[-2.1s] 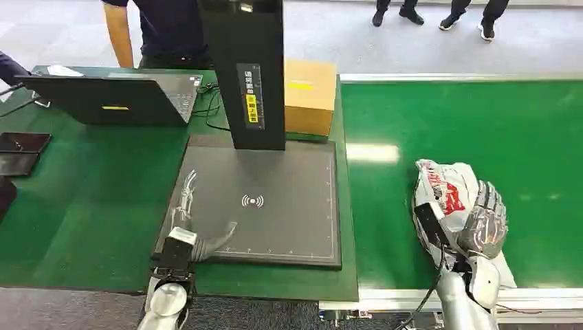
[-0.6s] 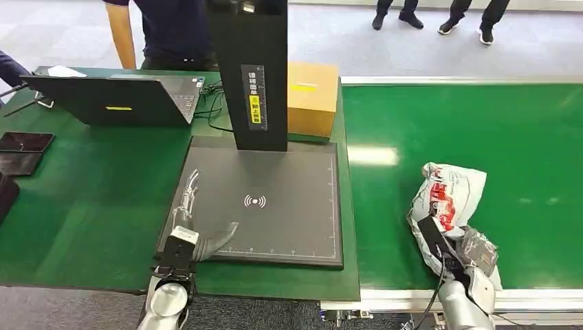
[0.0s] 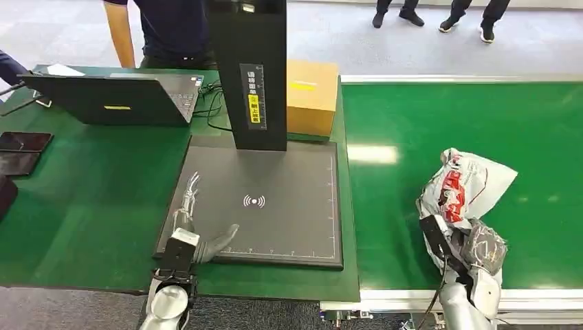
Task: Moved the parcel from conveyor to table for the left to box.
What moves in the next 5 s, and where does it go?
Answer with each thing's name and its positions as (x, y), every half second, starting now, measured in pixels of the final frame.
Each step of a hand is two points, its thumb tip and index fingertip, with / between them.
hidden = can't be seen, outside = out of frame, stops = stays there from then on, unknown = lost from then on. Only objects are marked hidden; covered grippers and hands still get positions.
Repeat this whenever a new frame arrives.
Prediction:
white plastic parcel with red print: (462, 208) (406, 194) (349, 180) (293, 167) (264, 188) (255, 200) (254, 202) (257, 204) stops
left robot hand: (237, 225)/(198, 173) (234, 223)/(194, 171) (232, 220)/(190, 169) (230, 218)/(186, 167) (230, 217)/(186, 165) (230, 216)/(185, 164) (229, 216)/(185, 165) (227, 217)/(182, 166) (224, 218)/(180, 167) (228, 217)/(190, 163) (245, 215)/(225, 155)
right robot hand: (452, 230)/(470, 222) (406, 219)/(420, 205) (361, 209)/(369, 188) (315, 199)/(319, 171) (290, 209)/(292, 185) (283, 213)/(273, 184) (283, 213)/(271, 168) (292, 212)/(297, 156) (306, 210)/(333, 149) (320, 225)/(352, 160) (327, 226)/(362, 162)

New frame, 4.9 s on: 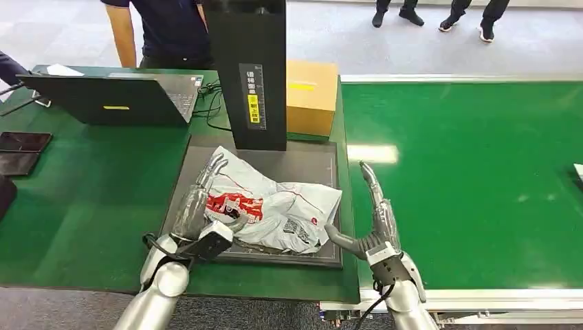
white plastic parcel with red print: (260, 204) (260, 200) (260, 197) (259, 191) (261, 194) (245, 180) (191, 140) (121, 131) (84, 154) (69, 185) (59, 206)
white plastic parcel with red print: (579, 172) (578, 175) (576, 178) (575, 180) (574, 181) (573, 183) (571, 186) (570, 189) (568, 191) (567, 194) (565, 197)
left robot hand: (245, 217)/(223, 154) (245, 205)/(233, 160) (246, 193)/(244, 165) (243, 185)/(242, 166) (244, 195)/(240, 169) (229, 190)/(216, 157) (181, 165)/(152, 142) (119, 160)/(88, 147) (83, 175)/(52, 163) (64, 192)/(30, 182) (59, 197)/(15, 190)
right robot hand: (327, 226)/(362, 162) (329, 226)/(364, 162) (330, 225)/(365, 162) (331, 227)/(366, 163) (333, 230)/(369, 166) (333, 232)/(370, 169) stops

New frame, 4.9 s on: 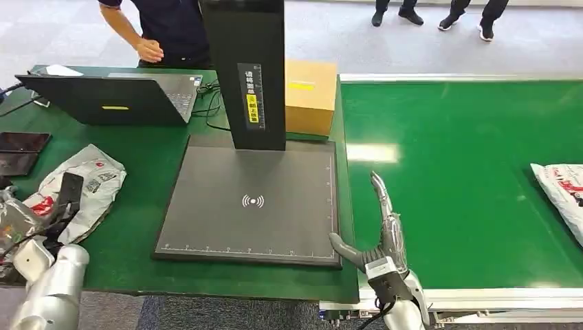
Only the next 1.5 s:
left robot hand: (56, 201)/(16, 191) (69, 181)/(12, 182) (87, 166)/(0, 162) (194, 179)/(136, 123)
human hand: (161, 51)/(161, 57) (161, 67)/(162, 77) stops

